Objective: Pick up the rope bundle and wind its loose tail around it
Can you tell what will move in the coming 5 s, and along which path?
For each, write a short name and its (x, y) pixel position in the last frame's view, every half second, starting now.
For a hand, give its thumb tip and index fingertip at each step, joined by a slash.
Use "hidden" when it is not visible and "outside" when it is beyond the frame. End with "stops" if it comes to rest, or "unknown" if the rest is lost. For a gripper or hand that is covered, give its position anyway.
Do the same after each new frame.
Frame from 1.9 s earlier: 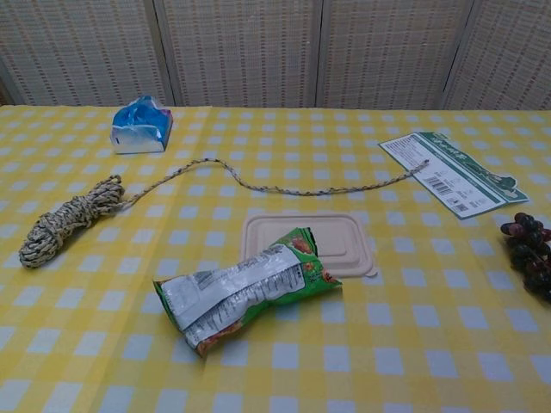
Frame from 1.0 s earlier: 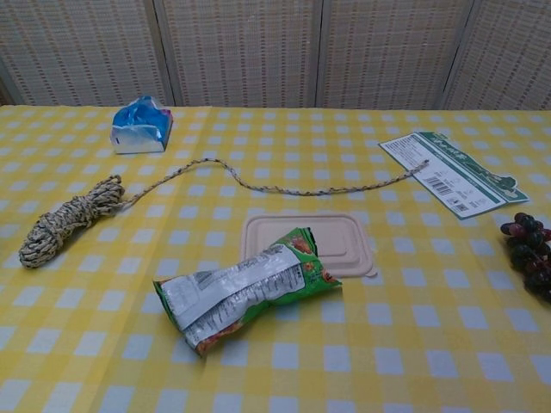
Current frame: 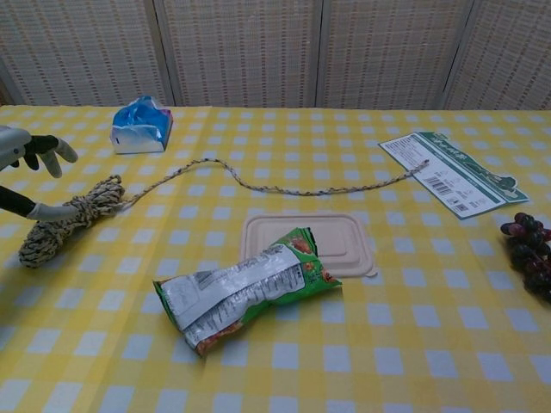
speckled rope bundle: (76, 217) (76, 217) (76, 217) (75, 216) (74, 215) (74, 212) (78, 209) (87, 170) (95, 86) (93, 45) (86, 46)
left robot hand: (77, 211)/(75, 159) (72, 232)/(64, 187) (72, 241)/(61, 200) (73, 240)/(53, 212) (71, 238)/(47, 215) (70, 227)/(45, 209) (69, 225)/(52, 203) (79, 188)/(62, 164) (88, 112)/(67, 78) (87, 73)/(62, 33) (81, 71)/(55, 31)

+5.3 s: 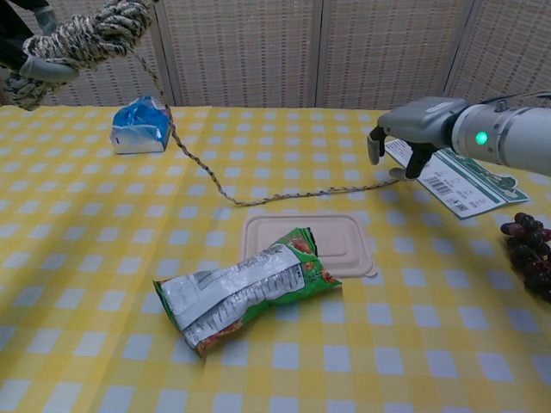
speckled rope bundle: (83, 48) (86, 53) (81, 57) (77, 61) (73, 57) (74, 46) (101, 41) (162, 90) (220, 104) (265, 55) (249, 13)
left robot hand: (77, 74)/(52, 34) (79, 83)/(54, 42) (74, 86)/(49, 46) (70, 89)/(46, 50) (67, 85)/(42, 46) (69, 73)/(43, 35) (98, 65)/(74, 30) (153, 109)/(134, 76) (208, 125)/(189, 93) (263, 76)/(232, 51) (256, 30)/(225, 7)
right robot hand: (391, 172)/(375, 163) (372, 184)/(363, 172) (367, 189)/(363, 179) (364, 191)/(362, 185) (364, 184)/(363, 180) (362, 164)/(361, 161) (336, 96)/(336, 92) (274, 3)/(271, 0) (229, 0)/(225, 0) (255, 0)/(251, 0) (297, 10)/(295, 7)

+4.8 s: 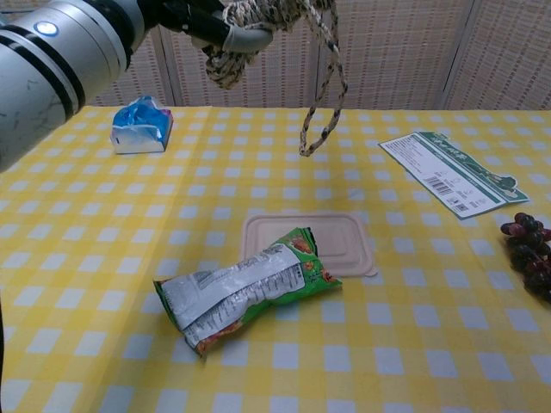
speckled rope bundle: (265, 19) (224, 4) (179, 2) (155, 1) (140, 7) (159, 43) (189, 80) (222, 92) (231, 67) (208, 17) (192, 4)
left robot hand: (271, 37)/(238, 12) (232, 19)/(205, 0) (187, 4)/(161, 0) (154, 0)/(132, 0) (142, 11)/(117, 3) (151, 62)/(127, 28) (176, 98)/(159, 59) (201, 112)/(189, 70) (211, 93)/(201, 46) (209, 40)/(187, 3) (198, 8)/(172, 0)
right robot hand: (290, 0)/(288, 0) (307, 24)/(307, 17) (318, 89)/(318, 84) (312, 139)/(311, 134) (286, 146)/(285, 142) (231, 81)/(229, 75) (207, 42)/(207, 35) (223, 29)/(222, 21) (246, 39)/(245, 32) (255, 47)/(254, 40) (265, 56)/(265, 49)

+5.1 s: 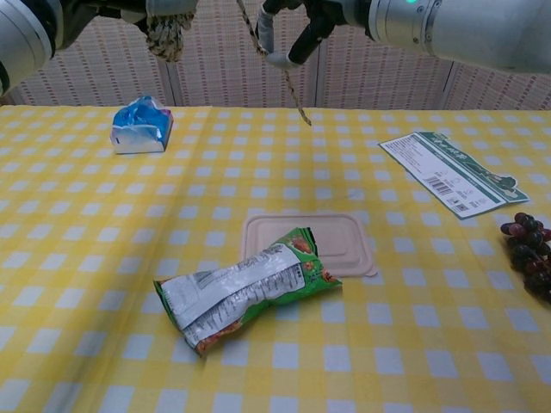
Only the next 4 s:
speckled rope bundle: (189, 3) (175, 1) (148, 1) (132, 0) (131, 0) (147, 3) (152, 17) (144, 21) (138, 22)
left robot hand: (196, 3)/(170, 0) (183, 0)/(157, 0) (158, 0)/(133, 0) (143, 0)/(119, 0) (142, 0)/(117, 0) (152, 8)/(125, 0) (150, 36)/(121, 3) (139, 40)/(111, 7) (133, 41)/(105, 9)
right robot hand: (267, 58)/(266, 51) (275, 89)/(274, 83) (290, 118)/(289, 112) (297, 136)/(296, 131) (300, 136)/(293, 126) (338, 115)/(295, 63) (417, 60)/(366, 0) outside outside

